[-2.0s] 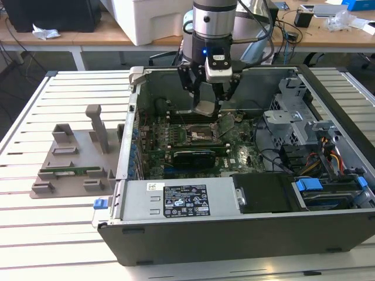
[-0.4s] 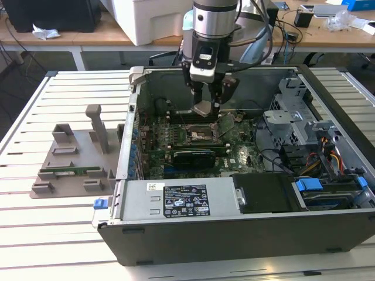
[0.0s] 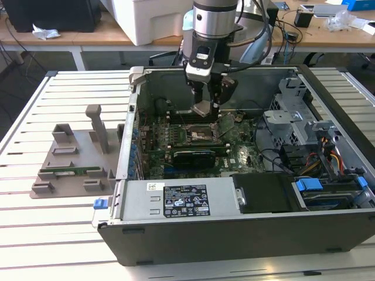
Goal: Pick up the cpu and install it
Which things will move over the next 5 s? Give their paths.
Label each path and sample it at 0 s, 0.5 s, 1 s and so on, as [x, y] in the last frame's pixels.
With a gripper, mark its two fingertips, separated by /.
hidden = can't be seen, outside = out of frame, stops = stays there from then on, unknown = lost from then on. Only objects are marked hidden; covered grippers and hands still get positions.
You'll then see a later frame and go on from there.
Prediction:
gripper: [212, 114]/[199, 105] [211, 114]/[199, 104] [210, 114]/[200, 104] [208, 114]/[198, 104] [207, 114]/[198, 104] [206, 114]/[198, 103] stops

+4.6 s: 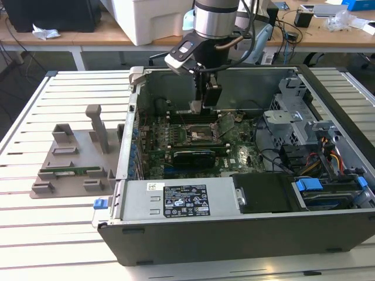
silver square CPU chip: [200, 107] [200, 107] [200, 107] [200, 107] [200, 107] [200, 108] [200, 110] [201, 113] [201, 114] [202, 116] [202, 119]
gripper: [204, 114]/[200, 103] [203, 114]/[200, 102] [203, 114]/[200, 102] [203, 115]/[200, 103] [203, 115]/[200, 103] [203, 115]/[200, 104] [203, 118]/[200, 106] [203, 121]/[200, 109] [205, 122]/[202, 110] [205, 124]/[202, 112] [204, 126]/[201, 114]

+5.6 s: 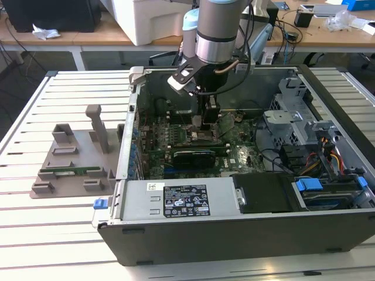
silver square CPU chip: [202, 122] [201, 123] [201, 124] [201, 125] [201, 125] [201, 126] [201, 127] [201, 128] stops
gripper: [204, 129]/[201, 117] [204, 130]/[201, 119] [204, 131]/[201, 120] [204, 132]/[201, 120] [204, 133]/[201, 121] [204, 134]/[201, 122] [204, 135]/[201, 123] [203, 136]/[201, 124] [203, 137]/[201, 125] stops

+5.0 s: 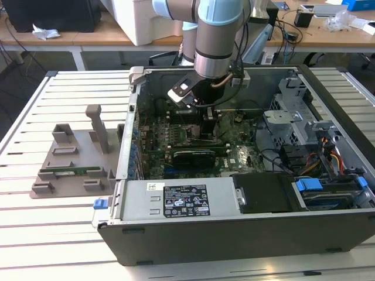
gripper: [202, 139]/[200, 127] [202, 139]/[200, 128] [202, 140]/[200, 128] [203, 140]/[201, 129] [203, 140]/[201, 128] [203, 140]/[201, 127] [204, 134]/[201, 121] [204, 128]/[202, 120] [203, 119]/[203, 117] [204, 109]/[204, 109] [205, 102]/[205, 102]

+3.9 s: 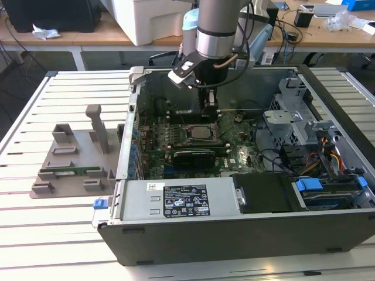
gripper: [203, 121]/[203, 118] [204, 111]/[204, 111] [205, 104]/[205, 104] [205, 101]/[205, 101] [205, 101]/[205, 101] [205, 101]/[205, 101] [205, 101]/[205, 101] [205, 101]/[205, 101] [206, 101]/[206, 101] [210, 101]/[210, 101] [217, 101]/[217, 101]

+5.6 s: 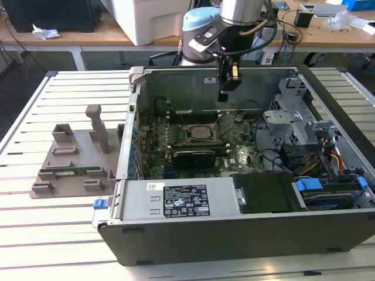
gripper: [222, 101]/[222, 101] [226, 101]/[225, 101] [230, 101]/[230, 101] [233, 101]/[233, 100] [236, 101]/[236, 100] [238, 100]/[238, 100] [243, 100]/[242, 100] [245, 100]/[245, 100] [248, 100]/[248, 100] [251, 100]/[251, 100] [253, 100]/[253, 100]

